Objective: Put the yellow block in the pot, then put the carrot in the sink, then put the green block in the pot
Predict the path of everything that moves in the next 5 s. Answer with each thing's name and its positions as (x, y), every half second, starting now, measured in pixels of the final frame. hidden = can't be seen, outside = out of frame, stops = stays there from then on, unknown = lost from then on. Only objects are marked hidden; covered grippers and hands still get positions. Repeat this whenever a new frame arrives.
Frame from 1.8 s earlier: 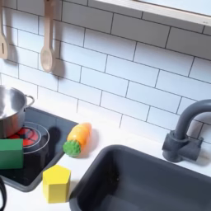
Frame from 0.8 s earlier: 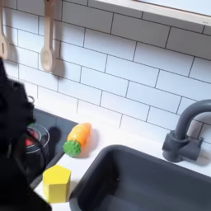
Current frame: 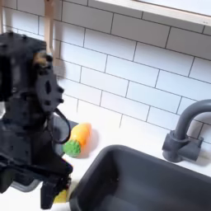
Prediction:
yellow pentagonal block: (56, 184) (56, 184) (56, 184) (55, 184) (53, 182) (50, 180) (51, 178) (53, 177) (54, 179) (54, 169) (43, 147)
gripper: (30, 187) (47, 178) (52, 181) (49, 179) (48, 179) (47, 181) (48, 180) (54, 175) (57, 174) (55, 173) (49, 139)

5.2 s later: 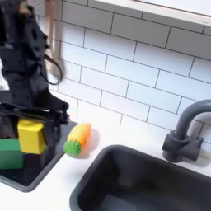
yellow pentagonal block: (32, 135) (5, 124) hidden hidden hidden hidden hidden hidden hidden hidden hidden
silver metal pot: (9, 111) hidden (9, 111) (9, 111) (9, 111) (9, 111) (9, 111) (9, 111) (8, 110) (6, 112) (5, 112)
gripper: (36, 128) (1, 113) outside outside outside outside outside outside outside outside outside

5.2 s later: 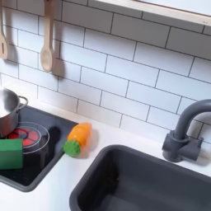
gripper: outside outside outside (17, 107) (17, 107) (17, 107) (17, 107) (17, 107) (17, 107) (17, 107) (37, 91)

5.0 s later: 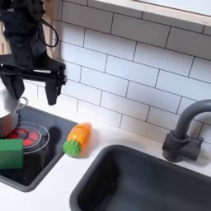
orange toy carrot: (77, 139) (77, 139) (77, 139) (77, 139) (77, 139) (77, 139) (73, 140) (72, 137) (81, 139) (100, 143) (109, 154)
gripper: (37, 91) (58, 99) (67, 108) (73, 115) (81, 121) (79, 129) (73, 136) (74, 136) (87, 136) (105, 140) (113, 153)

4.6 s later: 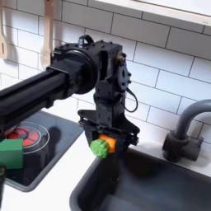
orange toy carrot: (104, 144) (110, 156) (118, 164) (117, 170) (116, 176) (115, 183) (117, 196) (118, 207) stops
gripper: (108, 142) (114, 155) (122, 162) (122, 169) (119, 175) (118, 178) (115, 175) (105, 150) (82, 140) (55, 146) (55, 146)

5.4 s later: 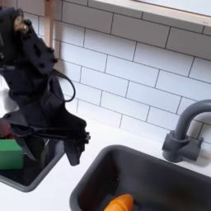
gripper: (56, 146) (47, 149) (21, 147) (3, 141) (1, 139) (6, 132) (5, 137) (6, 144) (7, 147) (12, 148) (13, 148)

